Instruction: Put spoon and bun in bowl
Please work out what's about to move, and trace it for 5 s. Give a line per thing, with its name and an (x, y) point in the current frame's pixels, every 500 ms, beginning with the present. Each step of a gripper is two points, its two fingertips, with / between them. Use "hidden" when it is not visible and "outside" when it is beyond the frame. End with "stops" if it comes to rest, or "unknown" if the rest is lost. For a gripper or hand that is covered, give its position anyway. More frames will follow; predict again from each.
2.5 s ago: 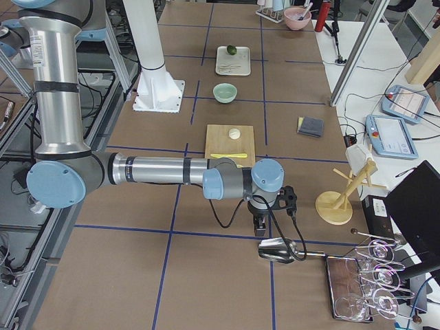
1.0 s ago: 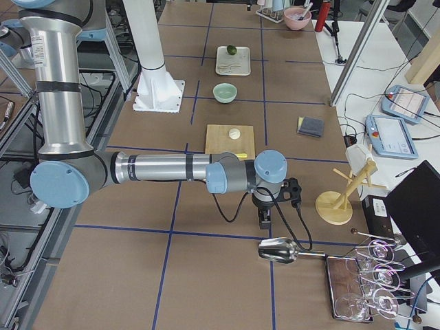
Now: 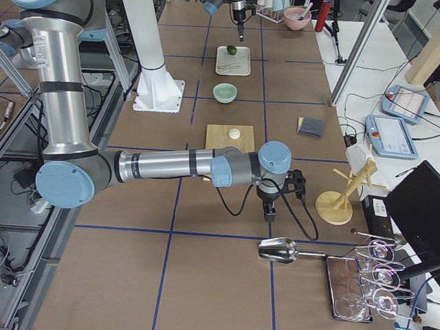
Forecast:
white spoon: (230, 67) (230, 67) (230, 67) (230, 67) (230, 67) (230, 66) (233, 63) (237, 60) (236, 63) (234, 71) (232, 79)
robot's left gripper: (239, 37)/(239, 43) (235, 52)/(236, 58) (235, 60)/(236, 66) (232, 64)/(233, 70) (232, 65)/(232, 69) (232, 66)/(232, 68) (233, 64)/(233, 66) (239, 58)/(239, 60) (243, 63)/(244, 64) (244, 73)/(245, 73) (237, 80)/(238, 81)
robot's right gripper: (264, 193)/(267, 216) (266, 189)/(268, 212) (265, 189)/(268, 212) (265, 189)/(267, 212) (265, 189)/(267, 212) (265, 189)/(267, 213) (265, 188)/(267, 211) (266, 171)/(267, 192) (262, 144)/(260, 163) (253, 131)/(250, 147) (245, 125)/(242, 140)

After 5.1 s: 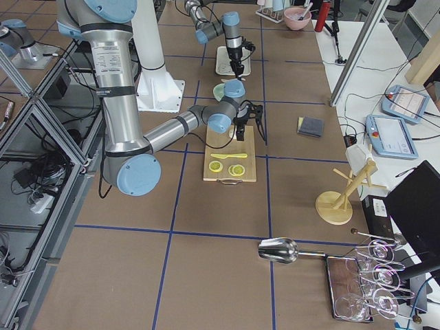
white spoon: (232, 80) (229, 83) (229, 85) (230, 88) stops
round white bun: (234, 133) (234, 133) (234, 133) (234, 133) (234, 133) (237, 128) (236, 110) (235, 90) (232, 91) (229, 94) (226, 96)
robot's left gripper: (236, 81)/(237, 82) (232, 84)/(234, 85) (231, 84)/(234, 85) (232, 77)/(238, 81) (234, 74)/(241, 78) (239, 62)/(245, 65) (247, 43)/(251, 48) (253, 26)/(254, 32) (254, 22)/(254, 28) (256, 13)/(255, 19) (255, 0)/(253, 7)
robot's right gripper: (244, 125)/(242, 140) (239, 125)/(237, 140) (236, 124)/(235, 139) (234, 127)/(233, 140) (234, 131)/(233, 138) (236, 127)/(236, 129) (241, 105)/(241, 107) (234, 88)/(234, 90) (229, 84)/(228, 88) (228, 80)/(226, 91) (230, 79)/(227, 90)

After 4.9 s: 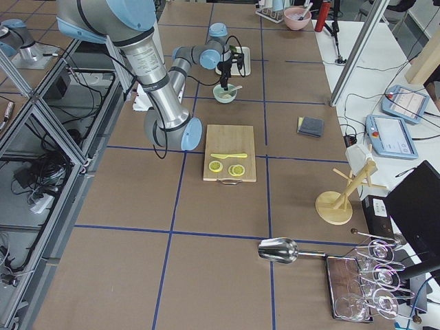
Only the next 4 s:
robot's left gripper: (255, 2)/(254, 9) outside/(247, 5) outside stops
robot's right gripper: (229, 78)/(226, 90) (243, 90)/(243, 103) (255, 118)/(258, 134) (261, 166)/(265, 187) (254, 210)/(258, 235) (246, 217)/(248, 244) (245, 212)/(245, 238) stops

